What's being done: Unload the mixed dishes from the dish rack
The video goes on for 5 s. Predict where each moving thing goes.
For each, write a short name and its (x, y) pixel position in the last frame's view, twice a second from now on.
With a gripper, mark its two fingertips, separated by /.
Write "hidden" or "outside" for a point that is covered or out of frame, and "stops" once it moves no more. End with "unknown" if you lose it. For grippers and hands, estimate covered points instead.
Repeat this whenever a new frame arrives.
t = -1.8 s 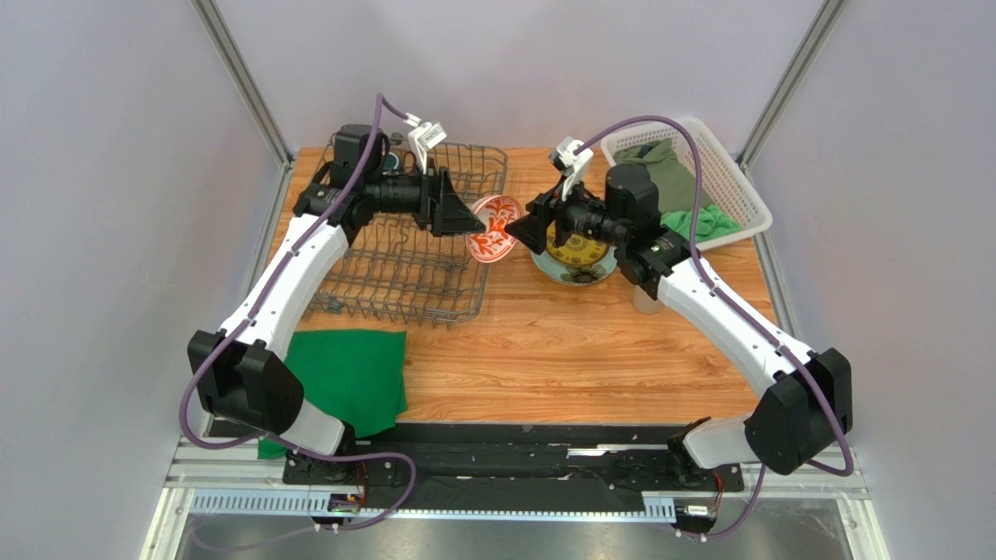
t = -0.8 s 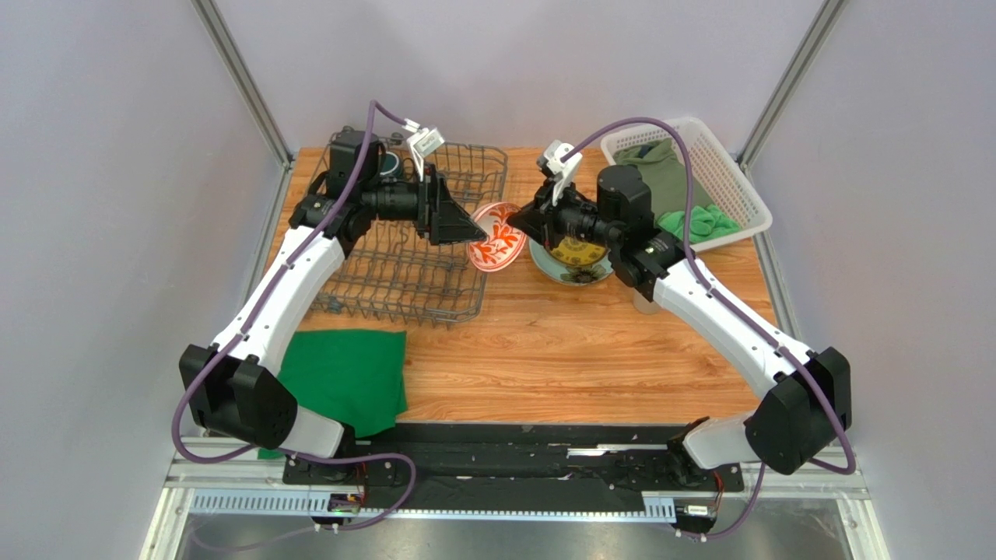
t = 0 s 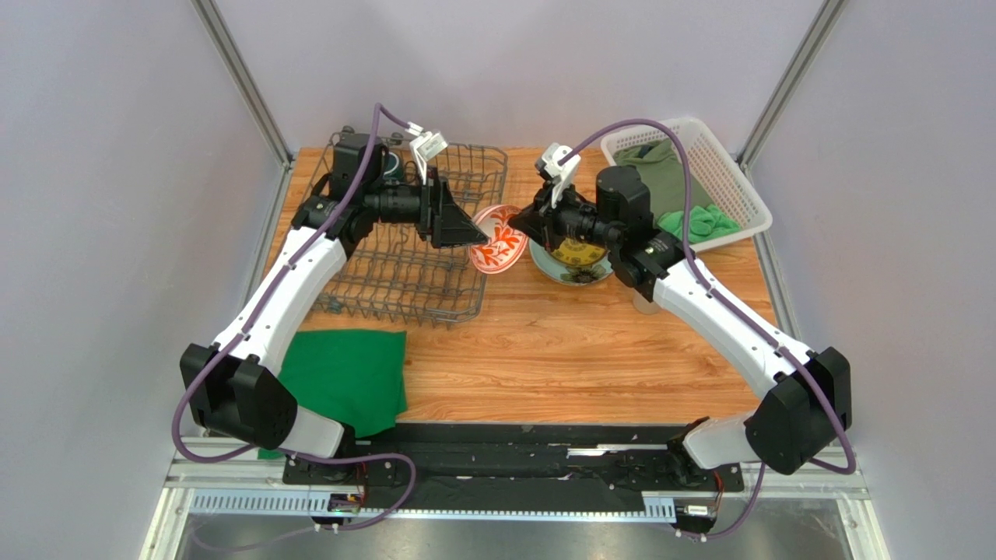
red and white patterned bowl: (498, 240) (501, 244) (515, 255) (540, 280) (565, 315) (583, 329) (593, 320) stops
robot's left gripper: (477, 227)/(487, 238) (473, 225)/(486, 242) (461, 220)/(477, 242) (438, 226)/(461, 249) (436, 236)/(458, 258) (437, 240)/(459, 262) (439, 243)/(460, 264) (440, 246)/(460, 266) (440, 247)/(460, 267) (421, 219)/(448, 242) (370, 177)/(404, 197)
robot's right gripper: (511, 220)/(512, 219) (513, 225)/(514, 224) (521, 230)/(521, 229) (559, 263)/(560, 262) (579, 308)/(580, 307) (596, 317)/(597, 316) (608, 308)/(608, 307) (607, 306)/(609, 304) (605, 302)/(612, 294) (600, 290)/(614, 274) (591, 261)/(613, 237)

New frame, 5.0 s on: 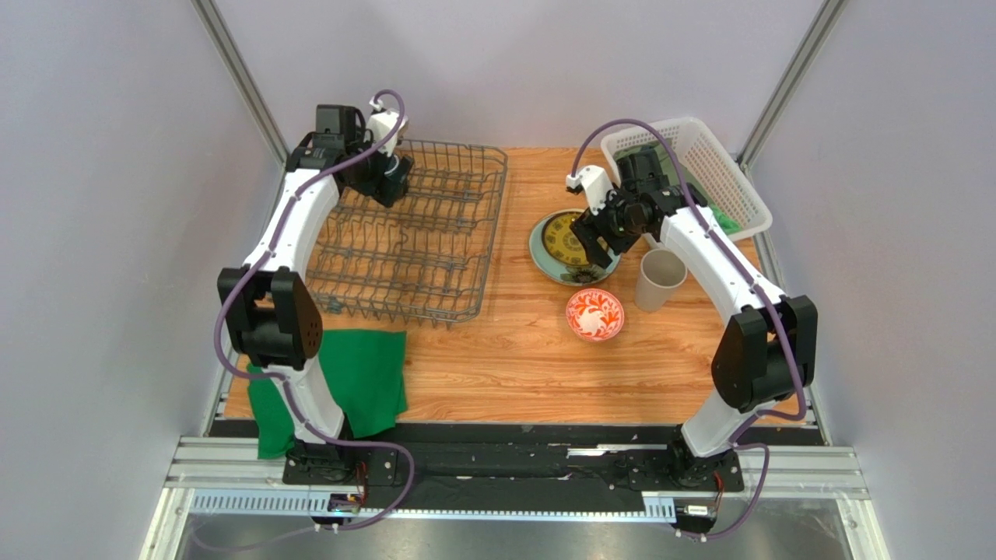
robot's left gripper: (368, 174)/(401, 195) (357, 151)/(388, 175) (346, 163)/(373, 186) (347, 155)/(371, 182) (359, 166)/(378, 194) (374, 170)/(389, 199) (380, 188)/(391, 210) (380, 190)/(391, 208) (376, 185)/(388, 199) stops
robot's right gripper: (589, 260)/(612, 236) (580, 262)/(609, 233) (574, 261)/(605, 229) (574, 264)/(605, 232) (573, 266)/(603, 234) (574, 272)/(603, 240) (573, 273)/(602, 241) (572, 278)/(599, 245) (569, 282)/(596, 249) stops

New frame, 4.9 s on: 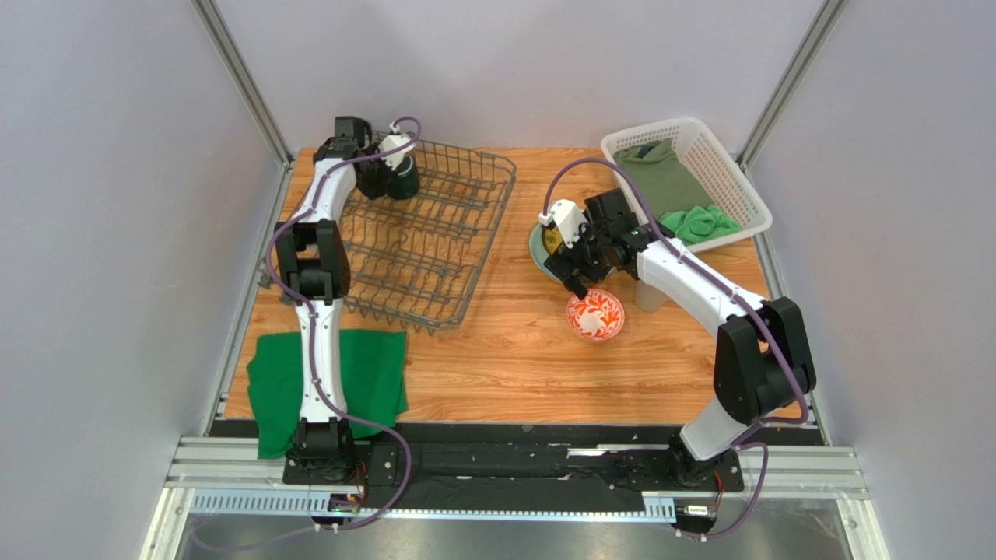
dark green mug: (401, 176) (405, 173) (406, 179) (408, 156) (417, 148) (427, 165) (442, 167) (469, 173) (487, 180) (497, 183) (499, 185)
robot's left gripper: (381, 188)/(387, 194) (386, 189)/(389, 192) (387, 194)/(391, 197) (390, 178)/(394, 181) (408, 178)/(411, 179) (424, 198)/(425, 198) (441, 210)/(441, 209) (471, 213)/(470, 212) (484, 220)/(483, 219) (499, 224)/(498, 223) (502, 221)/(499, 216)
robot's right gripper: (568, 287)/(593, 254) (567, 289)/(592, 255) (567, 289)/(592, 255) (567, 289)/(592, 256) (550, 261)/(581, 233) (527, 228)/(558, 204) (513, 207)/(539, 188) (508, 195)/(531, 178) (507, 191)/(526, 176) (508, 187)/(518, 179) (515, 181)/(516, 180)

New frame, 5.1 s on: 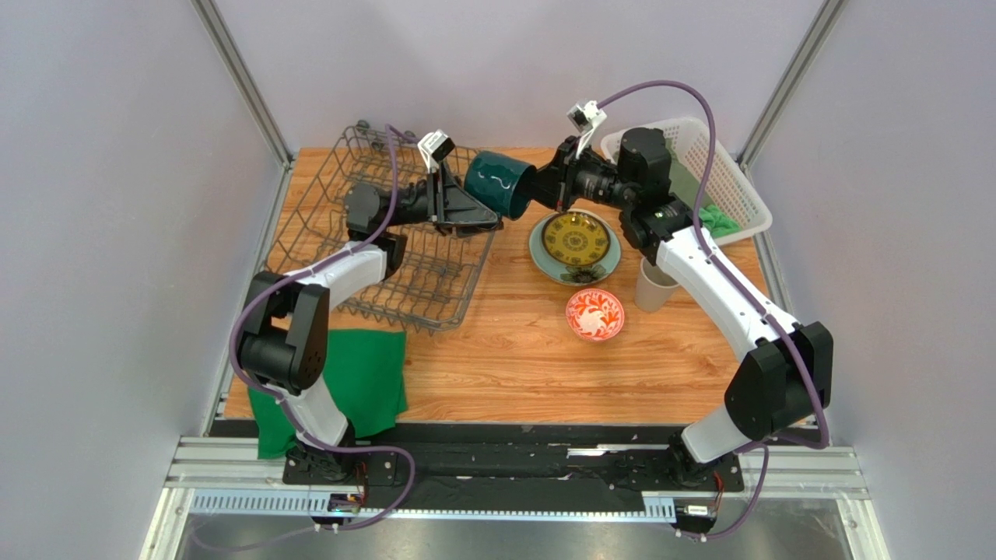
dark green mug: (500, 185) (501, 188) (520, 204) (532, 231) (529, 272) (529, 294) (532, 303) stops
robot's left gripper: (504, 224)/(498, 216) (501, 228)/(492, 215) (444, 212)/(439, 207) (403, 201)/(423, 210) (367, 214)/(399, 224) (355, 210)/(390, 222) (356, 214)/(390, 226) (356, 219)/(391, 232) (357, 220)/(391, 233) (357, 220)/(391, 233) (350, 209)/(387, 222)
robot's right gripper: (514, 184)/(516, 183) (517, 187)/(518, 186) (541, 203)/(543, 202) (558, 225)/(560, 224) (542, 263)/(544, 261) (549, 290)/(550, 288) (549, 296)/(551, 294) (551, 298)/(553, 296) (550, 297)/(555, 292) (544, 291)/(558, 277) (557, 226)/(595, 200)

